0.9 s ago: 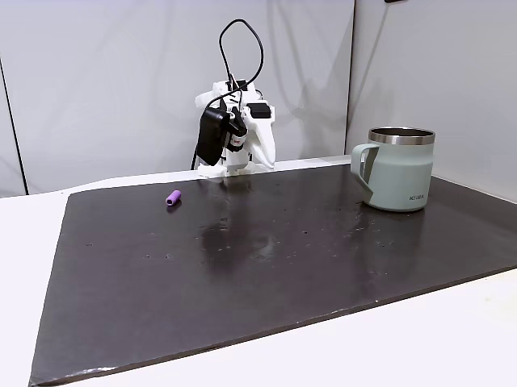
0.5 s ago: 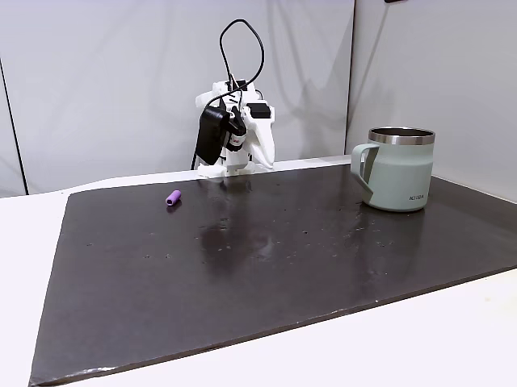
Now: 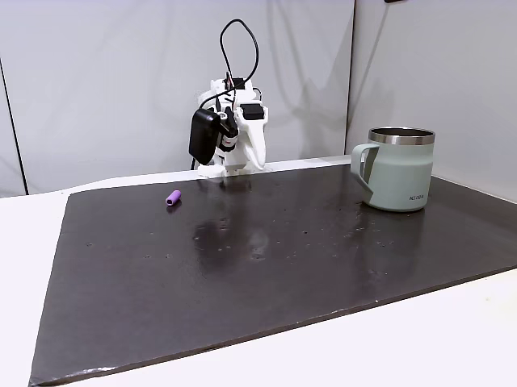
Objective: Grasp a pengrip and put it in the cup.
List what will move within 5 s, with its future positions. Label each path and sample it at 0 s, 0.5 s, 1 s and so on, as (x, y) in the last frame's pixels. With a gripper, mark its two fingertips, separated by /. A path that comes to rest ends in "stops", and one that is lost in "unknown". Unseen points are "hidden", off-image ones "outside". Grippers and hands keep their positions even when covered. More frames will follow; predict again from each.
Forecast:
purple pen grip: (173, 198) (173, 198) (173, 198) (173, 198) (173, 198) (173, 198) (173, 198) (179, 196) (205, 166) (258, 131) (325, 111)
white robot gripper: (262, 168)/(259, 167) (216, 150)/(217, 148) (177, 154)/(179, 152) (159, 168)/(169, 171) (147, 173)/(173, 172) (153, 192)/(182, 186) (161, 202)/(185, 193) (173, 197)/(185, 192) (199, 167)/(205, 163) (252, 133)/(254, 129) (322, 112)/(318, 110)

